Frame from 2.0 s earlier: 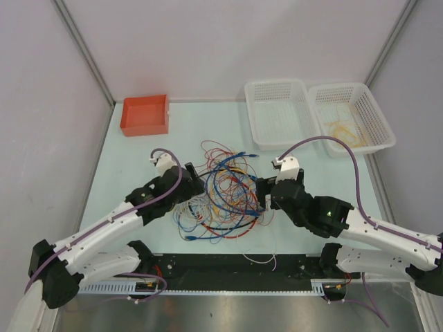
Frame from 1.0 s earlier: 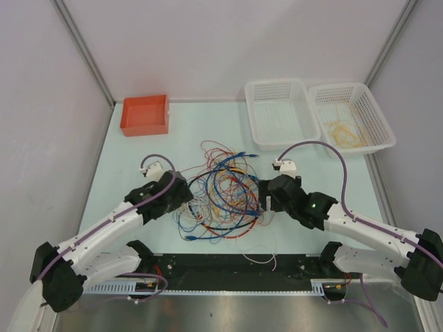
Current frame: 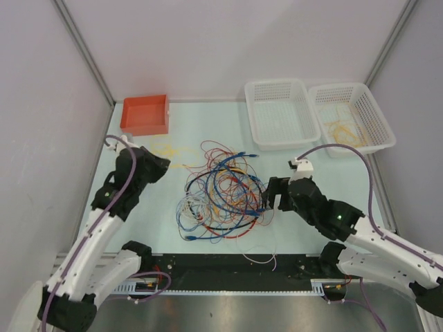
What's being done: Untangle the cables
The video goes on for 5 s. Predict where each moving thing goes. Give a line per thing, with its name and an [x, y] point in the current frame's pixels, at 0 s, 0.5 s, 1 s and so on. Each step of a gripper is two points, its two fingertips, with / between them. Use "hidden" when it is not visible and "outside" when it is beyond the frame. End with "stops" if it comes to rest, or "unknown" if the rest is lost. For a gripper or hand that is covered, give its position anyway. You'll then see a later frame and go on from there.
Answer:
thick yellow cable: [168, 154] [225, 159] [235, 173] [235, 176] [232, 177] [230, 177] [277, 153] [321, 161] [321, 169] [295, 168] [282, 171]
robot's left gripper: [168, 162]/[168, 162] [216, 164]/[216, 164] [227, 177]/[227, 177] [233, 181]/[233, 181] [229, 180]/[229, 180] [204, 187]/[205, 187] [186, 182]/[195, 179] [179, 184]/[200, 178] [209, 172]/[227, 175] [248, 175]/[262, 192] [266, 169]/[279, 188]
robot's right gripper: [263, 194]/[286, 192] [258, 177]/[278, 174] [253, 172]/[272, 168] [240, 170]/[255, 167] [252, 168]/[252, 168] [280, 155]/[280, 155] [318, 138]/[318, 138] [335, 128]/[335, 128] [324, 128]/[324, 128] [307, 124]/[307, 124] [289, 131]/[289, 131]

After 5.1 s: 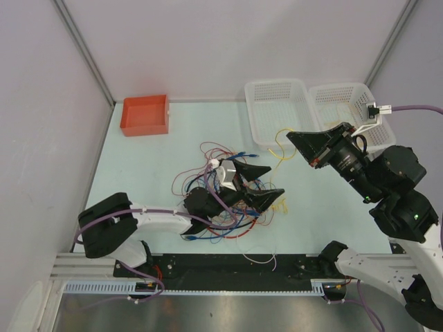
thick yellow cable: [281, 172] [281, 180] [268, 169] [252, 153] [255, 153] [263, 154] [281, 141] [299, 128] [322, 100] [347, 95] [345, 111]
robot's left gripper: [271, 169]/[283, 189] [283, 179]/[283, 179] [259, 115]/[259, 115] [263, 120]/[263, 120] [270, 124]/[270, 124] [272, 125]/[272, 125] [232, 133]/[248, 124] [197, 148]/[214, 138] [194, 172]/[210, 162] [192, 184]/[208, 174] [196, 193]/[213, 184]
robot's right gripper: [288, 132]/[288, 132] [291, 135]/[292, 134] [287, 141]/[306, 140] [274, 157]/[288, 152] [255, 166]/[269, 157] [260, 152]/[265, 150] [292, 143]/[292, 143] [321, 114]/[321, 114] [347, 64]/[347, 64] [394, 51]/[394, 51] [374, 72]/[379, 82]

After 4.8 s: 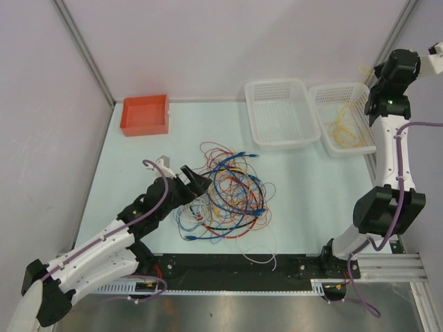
thick yellow cable: [350, 104] [340, 118] [337, 122] stops
thin yellow-orange wire: [213, 205] [213, 205] [213, 205] [213, 205] [213, 205] [206, 175] [203, 142] [219, 144] [232, 150] [233, 152] [266, 138]
thin white wire: [196, 207] [196, 207] [196, 207] [196, 207] [196, 207] [195, 188] [197, 168] [208, 172] [215, 176] [215, 177] [216, 190]
thin light blue wire: [194, 213] [194, 213] [194, 213] [194, 213] [195, 213] [194, 192] [195, 169] [205, 171] [210, 174] [210, 175] [209, 185]
robot's left gripper: [193, 189]/[210, 180] [197, 195]/[214, 185] [188, 186]/[206, 177] [188, 201]/[208, 195] [192, 215]/[205, 211] [200, 175]/[200, 175] [199, 133]/[199, 133] [217, 140]/[217, 140] [227, 147]/[227, 147] [229, 147]/[229, 147] [223, 144]/[224, 145]
robot's right gripper: [393, 63]/[393, 63] [355, 88]/[366, 109] [279, 110]/[297, 123] [240, 197]/[260, 194] [246, 200]/[266, 196] [252, 196]/[271, 192] [258, 179]/[276, 174] [245, 175]/[259, 168] [238, 172]/[248, 164] [220, 184]/[232, 173] [236, 168]/[236, 168]

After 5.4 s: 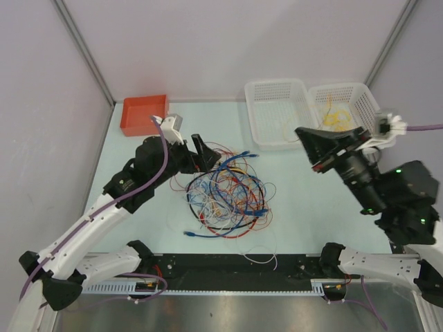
thin yellow-orange wire: [309, 120] [310, 114] [347, 90] [356, 103] [347, 127] [344, 132] stops
thin white wire: [216, 206] [216, 208] [216, 208] [216, 208] [216, 208] [216, 208] [216, 208] [220, 205] [216, 190] [204, 166] [213, 174]
red ethernet cable: [233, 216] [233, 216] [233, 216] [233, 216] [233, 216] [233, 216] [233, 216] [234, 215] [226, 206] [209, 190] [210, 193]
blue ethernet cable: [227, 198] [227, 198] [227, 198] [227, 198] [227, 198] [227, 198] [227, 198] [227, 198] [225, 195] [221, 190] [216, 189]
black cable: [224, 199] [224, 199] [224, 199] [224, 199] [224, 199] [224, 199] [224, 199] [229, 195] [231, 188] [226, 184] [223, 185]
thin light blue wire: [206, 199] [206, 199] [206, 199] [206, 199] [206, 199] [206, 199] [206, 199] [210, 198] [208, 192] [197, 183] [197, 185]
robot's left gripper: [197, 154]/[219, 154] [195, 170]/[216, 167] [194, 178]/[214, 176] [196, 191]/[215, 190] [200, 198]/[219, 196] [192, 192]/[211, 189] [189, 202]/[208, 198] [195, 212]/[211, 208] [210, 201]/[210, 201] [193, 147]/[193, 147] [210, 156]/[210, 156]
robot's right gripper: [294, 128]/[294, 128] [308, 105]/[308, 105] [346, 72]/[346, 72] [370, 69]/[370, 69] [354, 74]/[367, 94] [279, 83]/[299, 95] [235, 195]/[257, 189] [240, 201]/[261, 195] [251, 199]/[273, 193] [250, 194]/[270, 187] [237, 179]/[256, 168]

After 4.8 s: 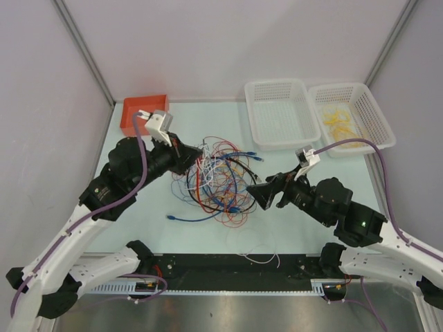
thin white wire: [207, 168] [219, 180] [223, 181] [246, 169] [259, 158] [261, 147] [254, 142] [248, 136] [234, 118] [231, 99] [205, 101]
red ethernet cable: [208, 192] [213, 195] [214, 195] [229, 200] [235, 201] [232, 200] [228, 197] [224, 194] [220, 197] [226, 210] [227, 208]
blue ethernet cable: [216, 189] [216, 189] [216, 189] [216, 191] [217, 192] [217, 192] [217, 192] [217, 192] [218, 193] [221, 197] [221, 197]
robot's left gripper: [201, 150]/[201, 150] [216, 160]/[216, 160] [217, 163]/[217, 163] [199, 156]/[216, 164] [199, 159]/[217, 168] [237, 169]/[249, 190] [249, 165]/[260, 179] [257, 153]/[257, 153] [222, 82]/[222, 82] [227, 75]/[227, 75] [216, 67]/[216, 67]
robot's right gripper: [247, 187]/[265, 178] [226, 173]/[244, 163] [229, 160]/[231, 159] [269, 128]/[269, 128] [284, 99]/[284, 99] [289, 92]/[289, 92] [282, 99]/[282, 99] [284, 114]/[296, 110] [252, 163]/[275, 156] [212, 177]/[231, 165] [221, 176]/[226, 173]

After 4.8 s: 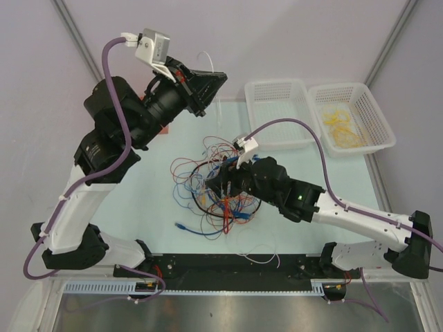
thin white wire: [216, 104] [193, 99] [185, 95] [190, 94] [193, 102] [231, 108] [274, 109] [255, 116] [249, 119] [249, 132] [250, 135]
red ethernet cable: [226, 211] [227, 205] [228, 205] [229, 206] [230, 204] [240, 212] [253, 223] stops
robot's left gripper: [225, 74]/[225, 74] [198, 56]/[198, 56] [193, 50]/[193, 50] [200, 51]/[200, 51] [198, 62]/[198, 62] [179, 93]/[180, 93] [170, 140]/[195, 135] [176, 124]/[196, 129] [211, 127]/[227, 146] [236, 128]/[253, 151] [253, 136]/[253, 136]
robot's right gripper: [207, 181]/[220, 174] [237, 164]/[243, 162] [231, 172]/[247, 164] [201, 164]/[217, 153] [204, 141]/[205, 140] [249, 111]/[249, 111] [307, 66]/[307, 66] [278, 90]/[278, 90] [271, 99]/[271, 99] [264, 110]/[264, 110] [266, 117]/[266, 117]

